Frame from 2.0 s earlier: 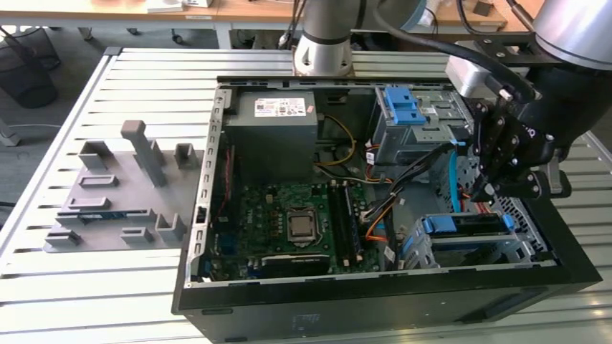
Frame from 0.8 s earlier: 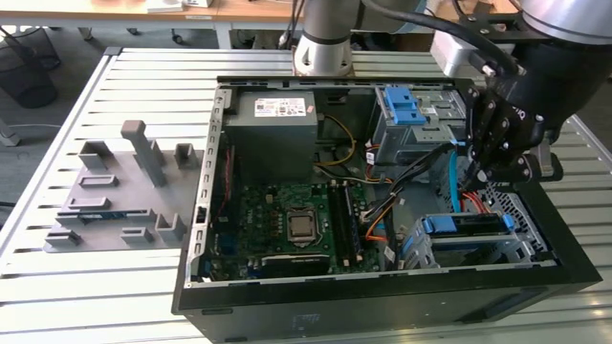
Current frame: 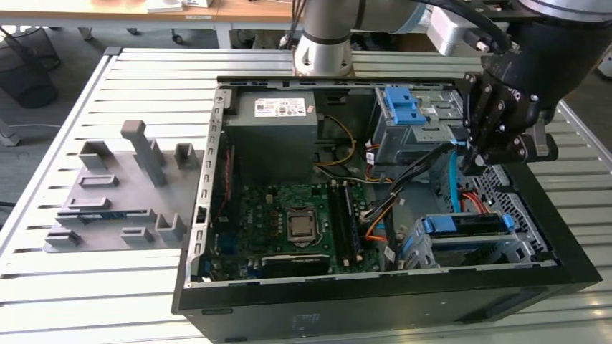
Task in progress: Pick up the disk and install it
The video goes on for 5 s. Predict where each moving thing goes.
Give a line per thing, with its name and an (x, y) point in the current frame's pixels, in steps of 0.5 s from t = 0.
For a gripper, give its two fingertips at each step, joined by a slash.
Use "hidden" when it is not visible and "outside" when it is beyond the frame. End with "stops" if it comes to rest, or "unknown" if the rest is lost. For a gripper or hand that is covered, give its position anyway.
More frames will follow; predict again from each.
gripper: (468, 171)/(468, 171) (465, 165)/(465, 166) (464, 162)/(464, 162) (464, 162)/(464, 163) (464, 159)/(465, 159) (464, 154)/(464, 154) (463, 151)/(464, 151) (460, 146)/(461, 147) (458, 146)/(458, 146) (455, 143)/(458, 147) (452, 141)/(457, 148)

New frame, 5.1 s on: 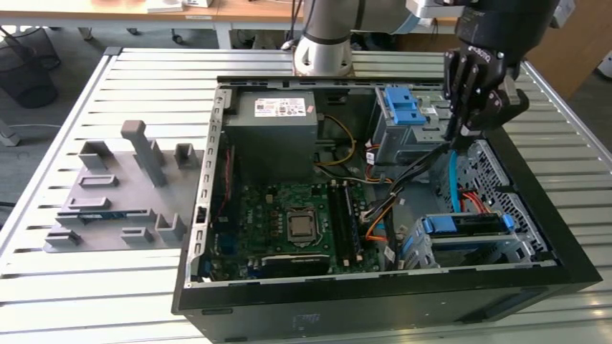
gripper: (452, 141)/(457, 148) (450, 141)/(455, 149) (449, 145)/(453, 152) (449, 149)/(454, 156) (454, 155)/(460, 161) (458, 160)/(464, 166) (460, 164)/(463, 166) (456, 161)/(458, 164) (452, 159)/(454, 161) (453, 166)/(455, 169) (454, 174)/(456, 177)

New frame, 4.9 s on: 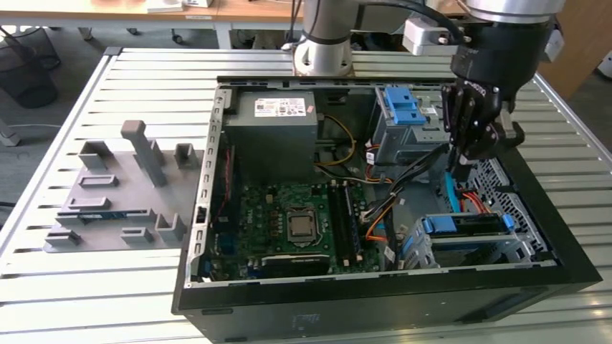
blue SATA cable: (449, 184) (449, 186) (449, 188) (449, 190) (448, 188) (450, 190) (452, 192) (454, 193) stops
gripper: (454, 173)/(456, 176) (450, 169)/(452, 172) (451, 175)/(453, 179) (452, 179)/(454, 182) (449, 174)/(451, 178) (449, 178)/(451, 182) (453, 188)/(455, 192) (457, 197)/(459, 201) (460, 204)/(461, 209) (462, 209)/(464, 214) (465, 210)/(467, 215)

